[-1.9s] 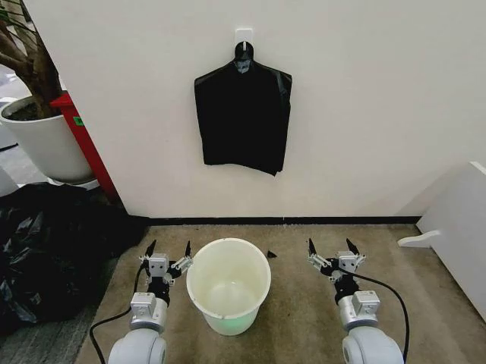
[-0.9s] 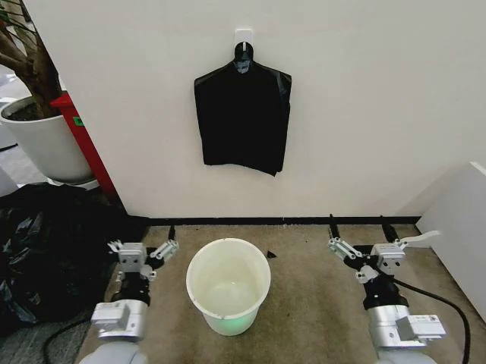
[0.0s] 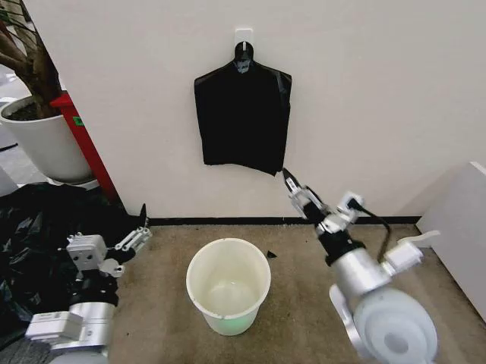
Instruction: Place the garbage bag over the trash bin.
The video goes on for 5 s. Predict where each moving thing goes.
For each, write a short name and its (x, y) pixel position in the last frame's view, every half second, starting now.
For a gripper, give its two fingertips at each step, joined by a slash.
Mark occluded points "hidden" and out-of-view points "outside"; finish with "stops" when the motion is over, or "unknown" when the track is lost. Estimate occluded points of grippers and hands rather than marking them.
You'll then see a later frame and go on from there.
robot's left gripper: (95, 210)/(142, 207) (91, 209)/(137, 207) (91, 214)/(139, 212) (92, 216)/(139, 213) (97, 216)/(144, 214) (101, 216)/(148, 214) (103, 217)/(149, 216) (105, 215)/(152, 215) (108, 211)/(156, 212) (107, 209)/(155, 209) (109, 204)/(157, 204)
robot's right gripper: (303, 184)/(285, 171) (248, 134)/(236, 112) (227, 76)/(213, 42) (243, 76)/(227, 45) (249, 72)/(235, 45) (247, 64)/(241, 54) (245, 60)/(245, 60) (246, 99)/(246, 99) (245, 127)/(245, 126) (244, 141)/(244, 141) (256, 168)/(256, 168)

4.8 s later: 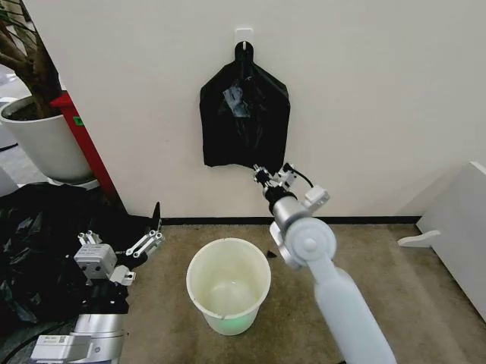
robot's left gripper: (107, 206)/(156, 206) (110, 203)/(158, 203) (113, 204)/(160, 205) (110, 205)/(158, 205) (122, 190)/(164, 193) (142, 158)/(174, 162) (178, 120)/(208, 121) (200, 114)/(231, 116) (205, 118)/(229, 122) (230, 124)/(240, 125) (244, 124)/(244, 124)
robot's right gripper: (252, 159)/(252, 159) (258, 182)/(258, 182) (257, 196)/(257, 196) (264, 153)/(264, 153) (257, 160)/(257, 160) (252, 167)/(251, 167) (245, 170)/(245, 170) (247, 174)/(247, 174) (250, 176)/(249, 176) (251, 176)/(251, 176) (254, 178)/(254, 178)

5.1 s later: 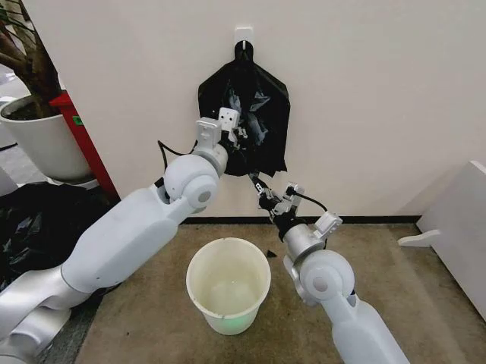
black garbage bag: (246, 122) (233, 121) (233, 121) (234, 121) (234, 121) (235, 121) (238, 123) (241, 167) (254, 177) (264, 199) (247, 216)
robot's left gripper: (242, 122)/(242, 122) (216, 109)/(217, 109) (213, 108)/(213, 108) (217, 105)/(217, 105) (220, 102)/(220, 102) (221, 101)/(221, 101) (216, 109)/(216, 109) (212, 147)/(212, 147) (226, 147)/(226, 147) (225, 174)/(225, 174) (203, 151)/(203, 151)
robot's right gripper: (255, 178)/(255, 178) (259, 180)/(259, 180) (274, 156)/(260, 151) (275, 133)/(253, 120) (267, 128)/(246, 118) (262, 120)/(254, 116) (260, 117)/(260, 117) (268, 149)/(268, 149) (282, 143)/(282, 143) (290, 164)/(290, 164) (293, 174)/(293, 174)

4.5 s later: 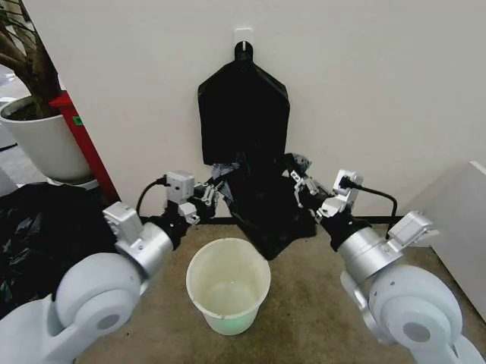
black garbage bag: (264, 199) (247, 216) (236, 235) (230, 254) (226, 264) (226, 270) (226, 276) (226, 283) (227, 294) (228, 291) (229, 288)
robot's left gripper: (225, 174)/(225, 174) (203, 151)/(203, 151) (206, 202)/(206, 202) (200, 233)/(200, 233) (174, 243)/(174, 243) (170, 266)/(170, 266) (182, 252)/(182, 252) (182, 281)/(182, 281) (180, 296)/(181, 296) (182, 302)/(182, 302) (183, 291)/(183, 291)
robot's right gripper: (290, 164)/(290, 164) (293, 174)/(293, 174) (271, 207)/(271, 206) (257, 242)/(257, 242) (267, 256)/(266, 256) (265, 284)/(265, 284) (266, 283)/(266, 283) (272, 293)/(272, 293) (279, 311)/(278, 311) (284, 309)/(284, 309) (286, 298)/(286, 298)

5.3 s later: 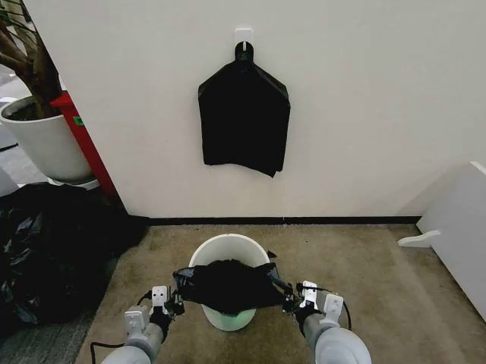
robot's left gripper: (182, 287)/(182, 287) (184, 286)/(184, 286) (190, 294)/(190, 294) (179, 292)/(186, 292) (173, 312)/(195, 312) (162, 310)/(189, 313) (155, 291)/(181, 293) (146, 290)/(171, 298) (122, 243)/(152, 237) (124, 236)/(156, 230) (145, 228)/(176, 221)
robot's right gripper: (284, 292)/(284, 291) (281, 291)/(281, 291) (279, 295)/(279, 295) (283, 297)/(273, 297) (293, 307)/(268, 309) (296, 316)/(267, 319) (294, 321)/(264, 323) (296, 319)/(267, 321) (309, 237)/(281, 235) (266, 202)/(245, 212) (244, 227)/(226, 241)

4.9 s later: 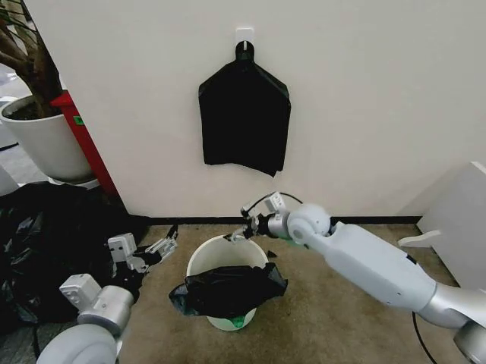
black garbage bag: (228, 292) (228, 292) (226, 291) (235, 276) (257, 270) (253, 267) (253, 270) (255, 278) stops
white plastic trash bin: (228, 282) (228, 282) (226, 280) (237, 266) (265, 259) (270, 262) (273, 267) (274, 273) stops
robot's left gripper: (143, 230)/(174, 224) (151, 216)/(182, 210) (149, 211)/(181, 206) (151, 214)/(183, 209) (153, 214)/(184, 210) (148, 218)/(180, 214) (150, 222)/(181, 218) (156, 221)/(187, 218) (159, 224)/(191, 221) (170, 244)/(201, 243) (182, 237)/(210, 236)
robot's right gripper: (243, 222)/(225, 236) (246, 238)/(230, 249) (245, 242)/(239, 246) (254, 236)/(254, 236) (294, 243)/(294, 243) (302, 262)/(302, 262) (298, 270)/(298, 270) (305, 274)/(295, 268) (322, 266)/(297, 251) (363, 204)/(333, 195) (364, 201)/(334, 206)

